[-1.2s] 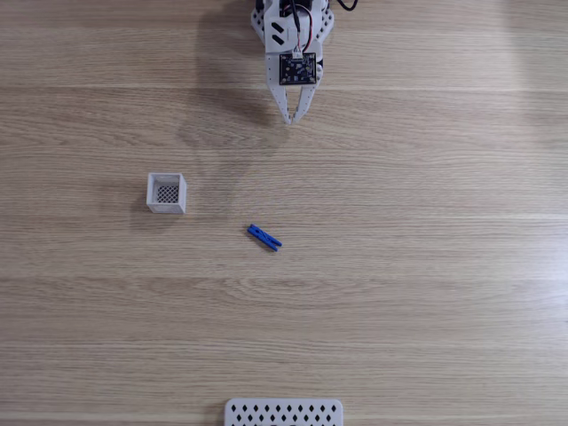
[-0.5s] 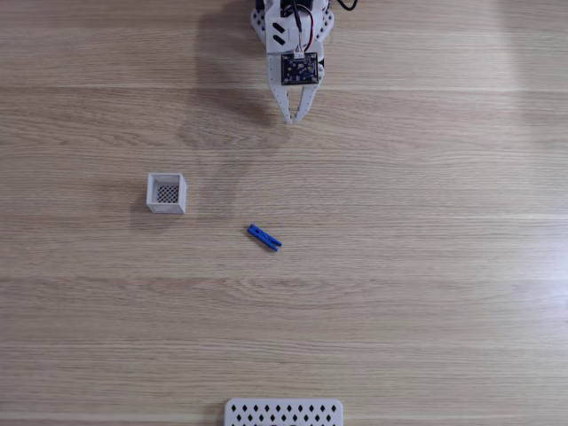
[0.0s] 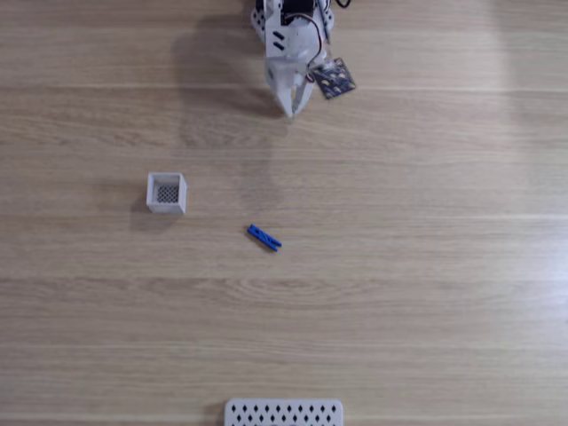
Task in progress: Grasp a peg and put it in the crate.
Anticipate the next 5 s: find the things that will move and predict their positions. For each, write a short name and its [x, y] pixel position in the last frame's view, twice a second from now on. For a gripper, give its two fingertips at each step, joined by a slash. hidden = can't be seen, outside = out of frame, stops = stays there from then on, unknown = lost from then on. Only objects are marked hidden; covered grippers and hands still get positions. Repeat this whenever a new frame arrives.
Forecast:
blue clothes peg: [264, 238] [264, 238] [264, 238] [264, 238] [264, 238] [264, 238] [264, 239] [246, 234] [199, 218] [144, 194] [136, 175]
gripper: [291, 114]/[291, 114] [247, 193]/[247, 193] [223, 244]/[225, 240] [246, 228]/[259, 205] [252, 243]/[264, 220] [255, 244]/[267, 221] [257, 245]/[261, 237] [250, 241]/[253, 237] [211, 210]/[215, 208] [145, 195]/[150, 198] [141, 174]/[145, 177]

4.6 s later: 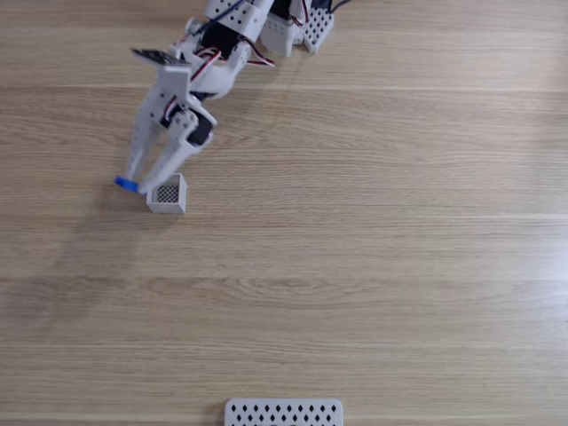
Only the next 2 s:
blue clothes peg: [128, 185] [138, 172] [144, 178] [166, 191] [167, 191]
gripper: [132, 186]/[137, 189] [142, 174]/[146, 177] [148, 179]/[152, 182] [147, 184]/[161, 195] [148, 182]/[148, 182]

